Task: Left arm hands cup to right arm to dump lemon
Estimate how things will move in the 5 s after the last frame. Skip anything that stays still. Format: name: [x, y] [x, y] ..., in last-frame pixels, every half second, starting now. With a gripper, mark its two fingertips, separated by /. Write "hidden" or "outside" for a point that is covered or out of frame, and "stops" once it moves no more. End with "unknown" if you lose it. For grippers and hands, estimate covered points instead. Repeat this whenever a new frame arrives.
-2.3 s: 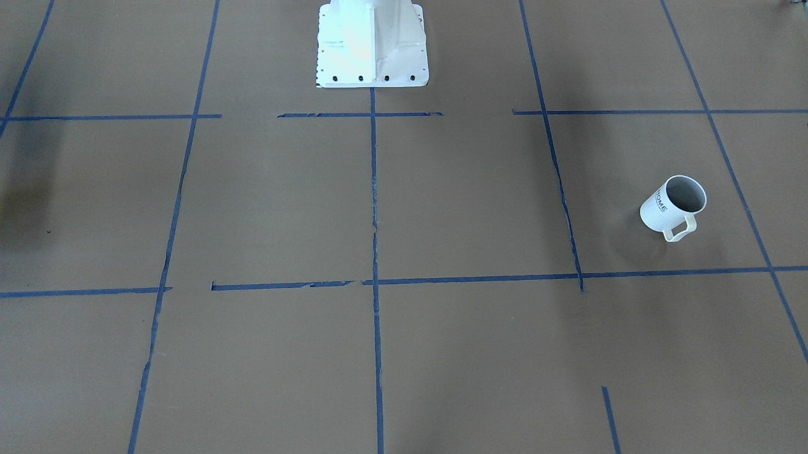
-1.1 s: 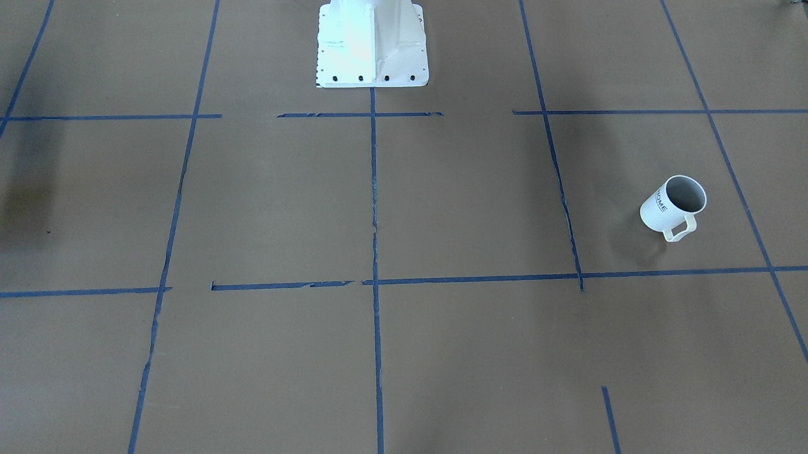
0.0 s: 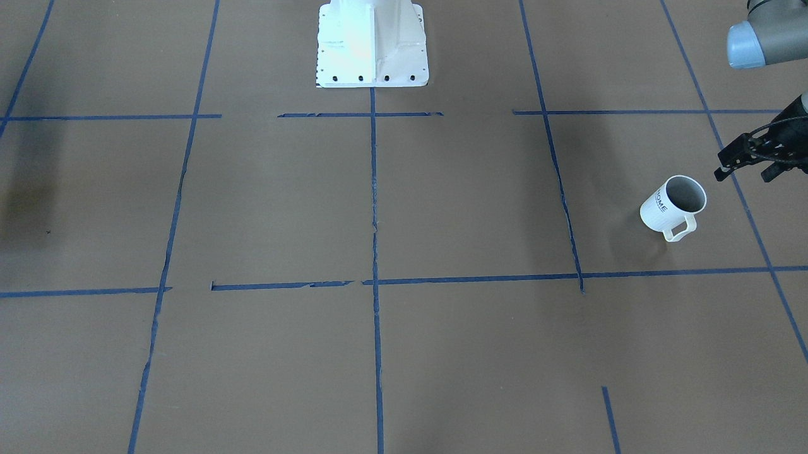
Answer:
white mug: [672, 207] [672, 207] [672, 207] [672, 207] [672, 208] [669, 209] [657, 209] [627, 214] [591, 219] [545, 223] [511, 232]
yellow-green lemon: hidden hidden hidden hidden hidden hidden hidden hidden hidden [539, 226] [507, 234]
robot's left gripper: [763, 179]/[719, 178] [748, 187]/[705, 187] [738, 191]/[696, 192] [726, 194]/[686, 196] [706, 200]/[692, 201] [698, 200]/[696, 200] [688, 199]/[686, 199] [665, 207]/[663, 207] [624, 211]/[622, 211] [576, 215]/[574, 215] [540, 224]/[538, 224]
robot's right gripper: outside outside outside outside outside outside outside outside [79, 242]/[22, 280] [199, 257]/[144, 293] [286, 250]/[233, 284]

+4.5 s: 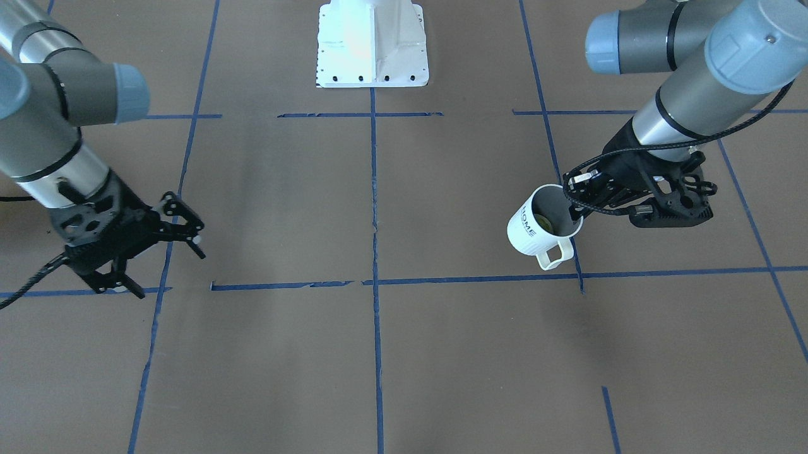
white mug: [544, 223] [510, 232] [478, 237] [448, 234] [418, 230] [404, 224] [394, 216] [384, 208] [379, 202] [376, 196] [371, 193]
yellow-green lemon: [539, 226] [506, 234] [474, 239] [444, 235] [414, 232] [401, 224] [392, 216] [383, 208] [378, 202] [376, 197] [371, 194]
robot's left gripper: [576, 215]/[573, 215] [540, 224]/[538, 224] [514, 234]/[512, 235] [487, 237]/[484, 238] [445, 219]/[443, 220] [428, 212]/[425, 213] [417, 203]/[415, 204] [411, 195]/[408, 196] [402, 187]/[400, 187] [399, 183]/[396, 183] [398, 178]/[394, 179]
robot's right gripper: [201, 257]/[145, 293] [286, 250]/[234, 284] [352, 224]/[305, 255] [386, 198]/[342, 229] [395, 190]/[353, 220] [397, 188]/[356, 218] stops

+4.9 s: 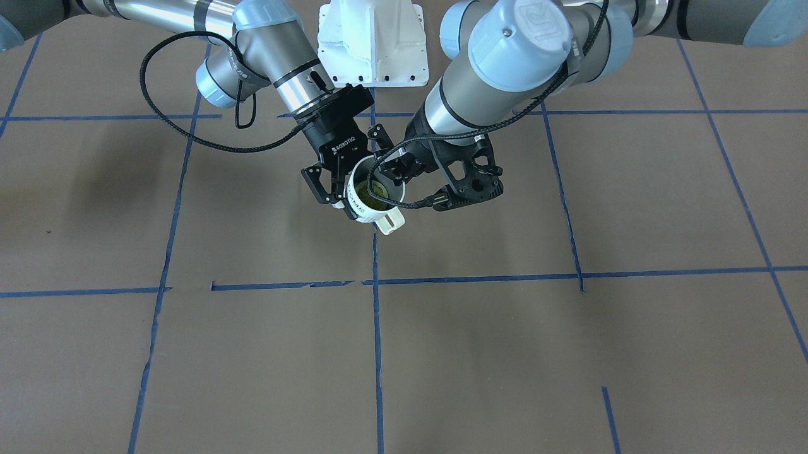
white mug: [374, 192] [358, 199] [343, 207] [327, 215] [225, 204] [114, 190] [47, 167] hidden hidden hidden hidden
yellow-green lemon: [374, 193] [358, 201] [343, 210] [327, 219] [229, 208] [122, 195] hidden hidden hidden hidden hidden
robot's left gripper: [398, 180]/[395, 180] [423, 170]/[387, 176] [491, 177]/[441, 183] [586, 207]/[536, 204] [670, 209]/[620, 201] [713, 204]/[660, 199] [724, 204]/[670, 202] [723, 202]/[669, 200] [720, 199]/[666, 197] stops
robot's right gripper: [396, 191]/[358, 218] [393, 191]/[356, 218] [390, 191]/[354, 217] [357, 214]/[317, 238] [251, 236]/[203, 255] [152, 202]/[98, 216] [84, 173]/[36, 188] outside outside outside outside

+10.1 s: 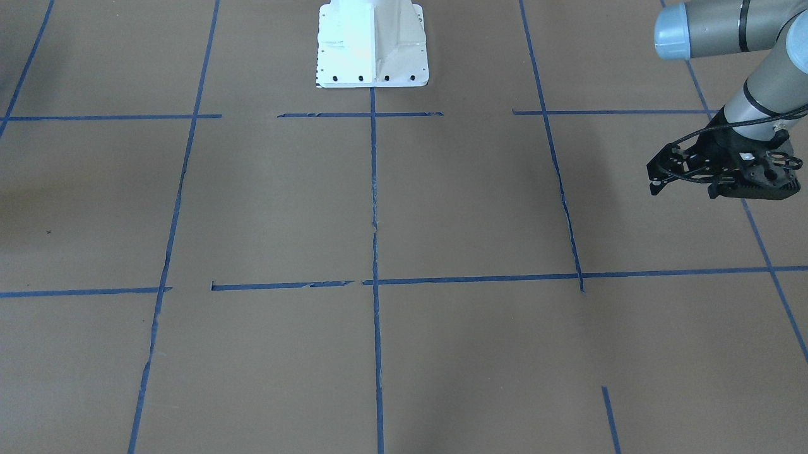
white mug: hidden hidden hidden hidden hidden [157, 288] [240, 257] [329, 225] [388, 201] [401, 191] [412, 181]
robot's left gripper: [707, 195]/[654, 192] [708, 194]/[654, 191] [708, 194]/[654, 191] [706, 194]/[653, 191] [697, 193]/[643, 187] [678, 195]/[624, 189] [652, 194]/[599, 190] [600, 176]/[549, 177] [532, 159]/[482, 164] [487, 156]/[441, 171] [470, 149]/[424, 164]
robot's right gripper: outside outside outside outside outside [186, 300]/[132, 313] [317, 270]/[269, 286] [378, 230]/[335, 249] [414, 202]/[377, 222] [427, 190]/[390, 209] [430, 188]/[393, 206]

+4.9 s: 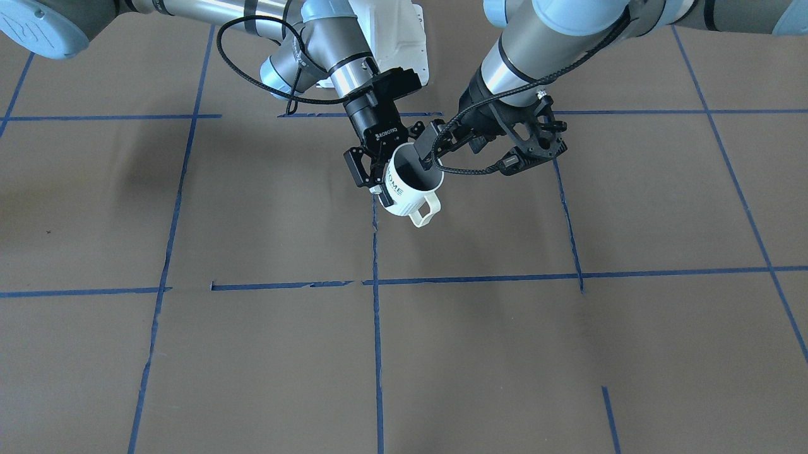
robot's left gripper: [471, 150]/[425, 165] [467, 149]/[421, 163] [464, 149]/[420, 163] [456, 153]/[425, 163] [453, 153]/[425, 162] [450, 154]/[427, 162] [447, 157]/[430, 163] [444, 159]/[429, 164] [437, 161]/[435, 161] stops

